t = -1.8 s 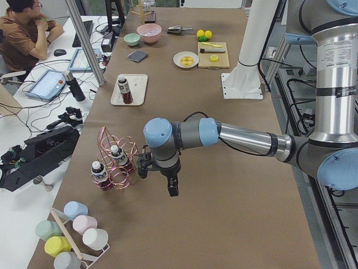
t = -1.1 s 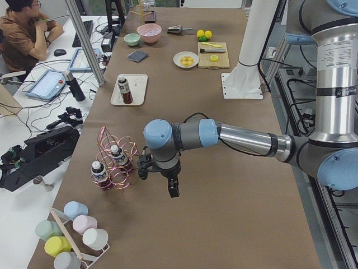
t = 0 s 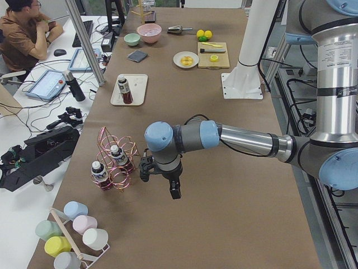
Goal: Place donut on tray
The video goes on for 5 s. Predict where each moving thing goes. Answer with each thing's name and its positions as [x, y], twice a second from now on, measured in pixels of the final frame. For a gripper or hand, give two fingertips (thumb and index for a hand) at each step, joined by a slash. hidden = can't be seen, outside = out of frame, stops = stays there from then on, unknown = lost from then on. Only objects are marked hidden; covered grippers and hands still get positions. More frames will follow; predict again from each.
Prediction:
white round plate: [186, 59] [186, 59] [186, 59] [186, 59] [186, 59] [186, 59] [186, 59] [186, 59] [186, 59] [184, 60] [176, 62]
yellow donut: [187, 61] [187, 61] [187, 61] [187, 61] [187, 61] [187, 61] [187, 61] [187, 61] [187, 61] [185, 62] [176, 64]
left gripper: [182, 5]/[182, 3] [183, 8]/[183, 6] [179, 13]/[179, 11] [175, 18]/[175, 16] [172, 24]/[172, 22] [176, 36]/[176, 34] [180, 48]/[180, 45] [182, 54]/[182, 52] [183, 56]/[183, 53] [183, 55]/[183, 53] [177, 56]/[178, 55]
right gripper: [177, 198]/[176, 192] [176, 199]/[176, 193] [176, 200]/[176, 193] [177, 200]/[176, 194] [177, 201]/[176, 195] [177, 201]/[176, 195] [176, 202]/[176, 196] [176, 203]/[175, 196] [176, 203]/[175, 197] [177, 204]/[177, 198] [180, 206]/[179, 200]
hand on the left: [45, 22]/[48, 22] [49, 23]/[52, 24] [53, 25]/[57, 26] [58, 26]/[61, 28] [62, 28]/[65, 30] [63, 30]/[67, 33] [65, 33]/[69, 35] stops

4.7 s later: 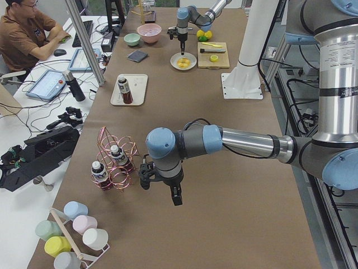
white round plate: [183, 61] [170, 64] [157, 66] [148, 71] [140, 75] [133, 80] [131, 83] [130, 86] stops
yellow donut: [183, 63] [170, 66] [156, 68] [147, 73] [139, 77] [132, 82] [130, 84] stops
left gripper: [183, 55]/[183, 53] [173, 58]/[173, 56] [163, 60]/[164, 59] [156, 64]/[157, 63] [149, 69]/[150, 68] [143, 73]/[144, 72] [142, 76]/[143, 75] [140, 77]/[143, 76] [139, 73]/[146, 72] [141, 64]/[150, 62] [149, 45]/[156, 42]
right gripper: [178, 205]/[178, 199] [182, 207]/[181, 201] [185, 208]/[184, 202] [186, 209]/[185, 203] [186, 209]/[185, 203] [187, 210]/[186, 203] [187, 210]/[186, 203] [187, 210]/[186, 204] [188, 211]/[186, 205] [189, 213]/[187, 206] [190, 215]/[189, 208]

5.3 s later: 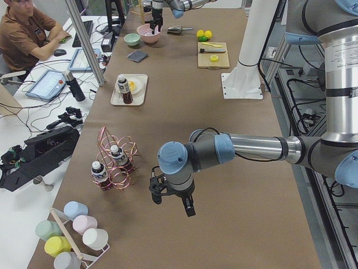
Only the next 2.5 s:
left gripper: [153, 34]/[159, 31] [162, 28]/[166, 25] [171, 22]/[173, 19] [174, 18]/[175, 15] [175, 14]/[176, 11] [176, 10]/[177, 8]
right gripper: [191, 216]/[190, 210] [191, 216]/[190, 210] [191, 216]/[190, 210] [189, 213]/[188, 207] [186, 210]/[185, 204] [183, 207]/[182, 201]

